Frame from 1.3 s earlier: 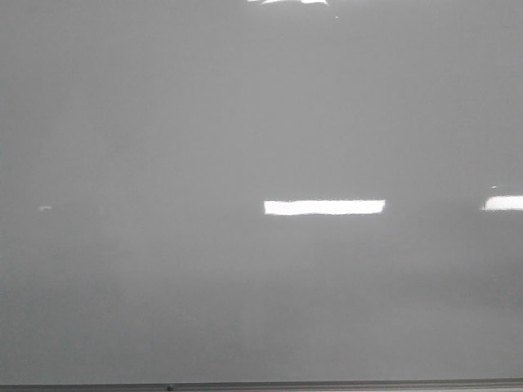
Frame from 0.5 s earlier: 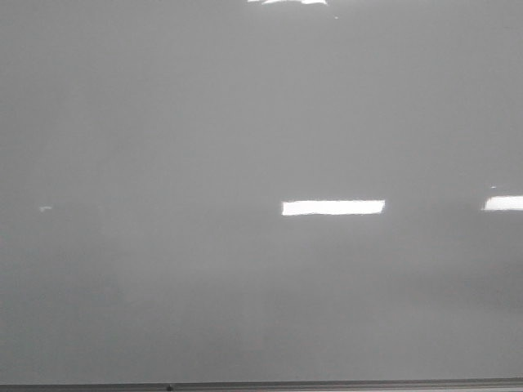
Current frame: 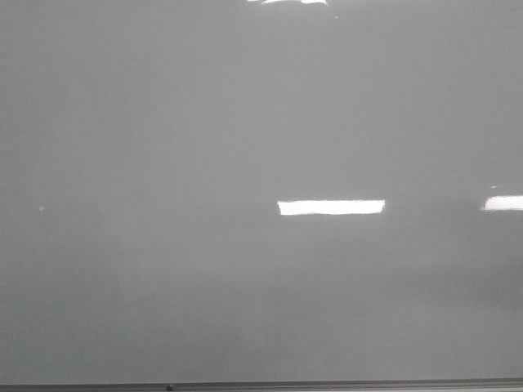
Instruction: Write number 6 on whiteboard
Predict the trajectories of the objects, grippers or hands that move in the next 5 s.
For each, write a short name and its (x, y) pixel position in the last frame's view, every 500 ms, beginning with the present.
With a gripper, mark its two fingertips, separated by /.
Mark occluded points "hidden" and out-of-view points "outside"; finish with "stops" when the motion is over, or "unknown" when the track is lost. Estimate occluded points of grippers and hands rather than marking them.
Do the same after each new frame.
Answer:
whiteboard marker with taped grip: hidden hidden hidden hidden hidden hidden hidden (98, 122) (154, 115) (198, 102) (207, 97)
left gripper: outside outside outside outside outside outside outside (72, 163)/(77, 135) (133, 159)/(141, 132) (183, 149)/(193, 124) (191, 144)/(202, 120)
right gripper: outside outside outside outside outside outside outside outside (266, 124)/(233, 75) (258, 117)/(233, 78) (259, 103)/(239, 68)

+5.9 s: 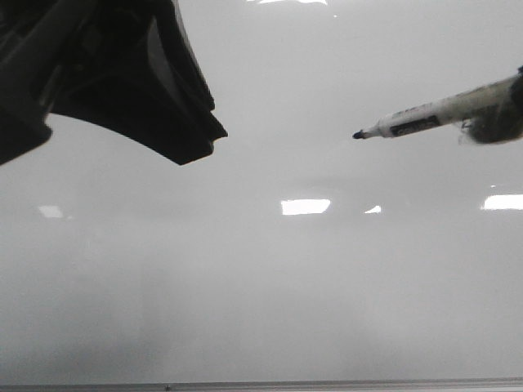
whiteboard marker with taped grip: (469, 108) (436, 75) (369, 52) (317, 80) (321, 131) (311, 123) (309, 153) (281, 178) (236, 178) (229, 176) hidden
left gripper: (199, 153)/(215, 127) (90, 118)/(109, 83) outside outside outside outside outside (96, 145)/(105, 82) (177, 222)/(183, 153) (196, 225)/(206, 186) outside
right gripper: (521, 108)/(521, 82) (487, 84)/(477, 57) (402, 64)/(391, 40) (340, 91)/(329, 63) (347, 141)/(338, 109) (338, 136)/(326, 107) (352, 162)/(337, 128) (338, 188)/(321, 146) (299, 192)/(280, 144) (296, 189)/(276, 140) outside

